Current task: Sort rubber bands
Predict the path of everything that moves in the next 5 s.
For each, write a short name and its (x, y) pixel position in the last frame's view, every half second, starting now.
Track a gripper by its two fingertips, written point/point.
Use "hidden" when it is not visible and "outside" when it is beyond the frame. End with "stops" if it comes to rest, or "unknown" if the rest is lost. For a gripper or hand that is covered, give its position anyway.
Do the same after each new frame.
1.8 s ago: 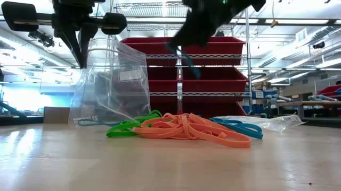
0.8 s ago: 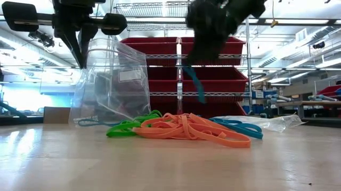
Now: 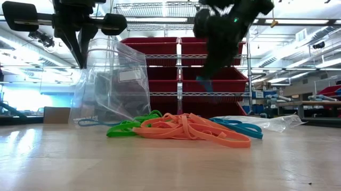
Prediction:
clear zip bag: (111, 84) (113, 82) (115, 79) (125, 73) (143, 58) (134, 59) (124, 60) (119, 61) stops
blue rubber band: (205, 83) (163, 48) (137, 22) (141, 16) (135, 14) (128, 44) (122, 73) (119, 90) (119, 90) (119, 90) (122, 91)
blue rubber band: (224, 122) (224, 122) (224, 122) (224, 122) (224, 122) (224, 122) (224, 122) (224, 122) (221, 121) (205, 90) (174, 39)
robot's left gripper: (84, 68)/(84, 68) (86, 67)/(86, 67) (96, 58)/(96, 58) (101, 57)/(101, 57) (116, 39)/(116, 39) (114, 35)/(114, 35) (101, 40)/(101, 40) (99, 40)/(99, 40) (101, 38)/(101, 39) (101, 38)/(101, 38) (103, 36)/(103, 36)
robot's right gripper: (201, 78)/(201, 78) (149, 7)/(149, 7) (126, 14)/(126, 14) (138, 11)/(138, 11) (137, 9)/(137, 9) (139, 26)/(140, 27) (162, 15)/(164, 22) (199, 91)/(199, 93) (198, 125)/(198, 125) (186, 91)/(186, 91) (173, 22)/(173, 22)

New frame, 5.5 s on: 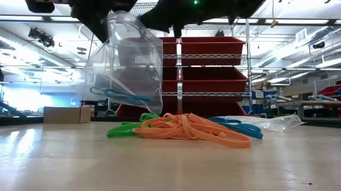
blue rubber band: (137, 25) (137, 55) (137, 85) (137, 96) (136, 96) (136, 96) (138, 95) (137, 96) (133, 99) stops
blue rubber band: (222, 121) (222, 121) (222, 121) (222, 121) (219, 121) (202, 75) (170, 24) (135, 41) (130, 90) (133, 93) (132, 95)
robot's right gripper: (136, 23)/(136, 23) (145, 43)/(147, 45) (182, 48)/(181, 53) (202, 104)/(203, 105) (199, 132)/(199, 132) (190, 76)/(190, 76) (167, 16)/(167, 16) (139, 31)/(139, 31) (145, 25)/(148, 29) (177, 14)/(179, 17) (217, 59)/(217, 64)

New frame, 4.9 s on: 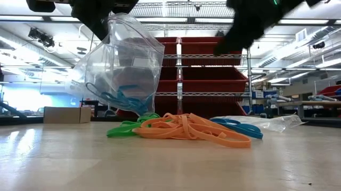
blue rubber band: hidden hidden hidden (212, 102) hidden hidden hidden (167, 15) (154, 30) (149, 41) (150, 53)
robot's right gripper: (214, 50)/(214, 54) (219, 109)/(219, 109) (212, 129)/(212, 128) (208, 89)/(208, 90) (204, 95)/(204, 95) (201, 126)/(203, 126) (198, 104)/(198, 104) (172, 19)/(172, 19) (146, 38)/(146, 38) (152, 48)/(152, 48) (154, 48)/(155, 48)

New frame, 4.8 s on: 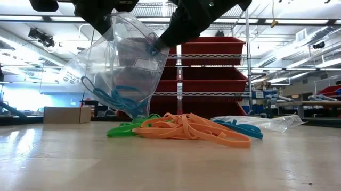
clear zip bag: (120, 66) (120, 65) (119, 66) (119, 66) (119, 66) (119, 65) (125, 62) (130, 54) (129, 54) (125, 60) (126, 61)
blue rubber band: (121, 100) (122, 99) (121, 101) (121, 101) (122, 101) (122, 100) (127, 96) (130, 86) (128, 86) (125, 92) (127, 92)
blue rubber band: (128, 101) (129, 101) (128, 102) (128, 102) (129, 102) (129, 102) (135, 97) (138, 88) (135, 88) (132, 94) (134, 94)
blue rubber band: (130, 95) (131, 94) (130, 95) (130, 95) (130, 95) (131, 95) (136, 91) (139, 81) (136, 81) (133, 87) (135, 88)
blue rubber band: (152, 45) (146, 66) (141, 91) (141, 91) (141, 91) (141, 90) (146, 85) (149, 77) (147, 78) (142, 85) (143, 86)
blue rubber band: hidden hidden hidden hidden (190, 106) (177, 59) (156, 24) (149, 24) (142, 51) (131, 85) (132, 87)
robot's left gripper: (111, 39)/(111, 39) (111, 40)/(111, 40) (108, 41)/(108, 41) (108, 41)/(108, 41) (109, 41)/(108, 41) (109, 41)/(109, 41) (112, 41)/(112, 41) (125, 22)/(125, 22) (124, 26)/(124, 26) (115, 38)/(115, 38) (118, 37)/(118, 37)
robot's right gripper: (153, 48)/(153, 48) (162, 39)/(163, 40) (211, 80)/(210, 80) (192, 128)/(193, 126) (192, 127)/(192, 127) (183, 45)/(183, 45) (156, 6)/(156, 6) (153, 17)/(153, 17) (159, 13)/(160, 19) (211, 44)/(209, 47) (228, 107)/(226, 109)

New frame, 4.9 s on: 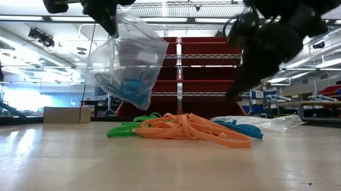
clear zip bag: (126, 61) (126, 61) (129, 59) (134, 55) (132, 55) (145, 51) (143, 52) (148, 49) (145, 50) (131, 56) (128, 55)
blue rubber band: (127, 92) (127, 92) (129, 91) (134, 86) (129, 86) (144, 84) (141, 83) (146, 76) (143, 75) (129, 82) (127, 82)
blue rubber band: (134, 94) (133, 94) (135, 93) (141, 89) (135, 90) (150, 86) (147, 86) (153, 79) (149, 78) (135, 85) (133, 85)
blue rubber band: (135, 88) (134, 88) (136, 86) (142, 82) (136, 82) (150, 77) (147, 78) (152, 72) (149, 72) (136, 78) (134, 78)
blue rubber band: (143, 85) (143, 86) (145, 84) (151, 80) (145, 81) (159, 74) (156, 77) (164, 72) (161, 73) (146, 80) (144, 80)
blue rubber band: (132, 87) (132, 87) (133, 85) (139, 81) (133, 81) (147, 77) (144, 77) (149, 71) (146, 70) (133, 76) (132, 76)
blue rubber band: (238, 127) (220, 108) (204, 44) (171, 13) (152, 20) (153, 14) (158, 16) (162, 43) (157, 65) (139, 77) (137, 77)
robot's left gripper: (117, 37)/(117, 37) (117, 37)/(117, 37) (117, 36)/(117, 36) (126, 31)/(125, 31) (128, 29)/(128, 29) (135, 28)/(135, 28) (137, 28)/(137, 28) (146, 19)/(146, 19) (142, 27)/(142, 27) (125, 33)/(125, 33) (125, 31)/(125, 31)
robot's right gripper: (227, 94)/(225, 97) (220, 125)/(219, 126) (208, 60)/(208, 60) (168, 4)/(168, 4) (149, 27)/(149, 27) (148, 21)/(148, 21) (150, 23)/(150, 23) (159, 37)/(159, 38) outside/(173, 3) (223, 37)/(218, 40) (222, 111)/(218, 112)

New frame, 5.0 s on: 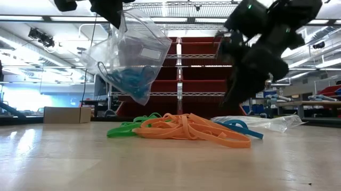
clear zip bag: (128, 55) (128, 55) (127, 55) (128, 55) (128, 54) (128, 54) (128, 54) (132, 52) (135, 50) (143, 46) (143, 47)
blue rubber band: (127, 82) (126, 82) (126, 82) (126, 81) (127, 81) (127, 81) (127, 81) (130, 79) (133, 76) (142, 73) (141, 74)
blue rubber band: (133, 85) (132, 85) (132, 85) (132, 85) (132, 84) (133, 84) (133, 84) (136, 82) (140, 80) (148, 76) (147, 77)
blue rubber band: (134, 78) (133, 78) (133, 79) (133, 78) (133, 77) (134, 77) (134, 77) (137, 75) (140, 73) (148, 69) (148, 70)
blue rubber band: (144, 80) (143, 80) (143, 80) (144, 79) (144, 79) (145, 78) (145, 78) (148, 77) (150, 77) (158, 70) (157, 71)
blue rubber band: (132, 76) (131, 76) (130, 77) (130, 76) (131, 76) (131, 76) (132, 75) (134, 73) (137, 72) (145, 67) (144, 68)
blue rubber band: (137, 77) (136, 77) (136, 78) (137, 77) (137, 77) (138, 77) (138, 76) (141, 75) (143, 73) (151, 70) (150, 71)
blue rubber band: (226, 125) (226, 125) (224, 124) (224, 124) (224, 124) (223, 124) (223, 125) (206, 69) (189, 13) (160, 19) (158, 25)
robot's left gripper: (125, 31)/(125, 31) (125, 31)/(125, 31) (125, 31)/(125, 31) (125, 31)/(125, 31) (126, 30)/(126, 30) (127, 30)/(127, 30) (127, 29)/(127, 29) (126, 29)/(126, 29) (132, 24)/(132, 24) (140, 21)/(140, 21) (140, 21)/(140, 21)
robot's right gripper: (222, 111)/(218, 112) (216, 121)/(216, 121) (214, 105)/(214, 105) (220, 114)/(217, 115) (213, 120)/(213, 120) (211, 76)/(211, 76) (205, 127)/(205, 127) (199, 92)/(199, 92) (187, 15)/(187, 15) (159, 20)/(159, 20) (160, 23)/(161, 26)

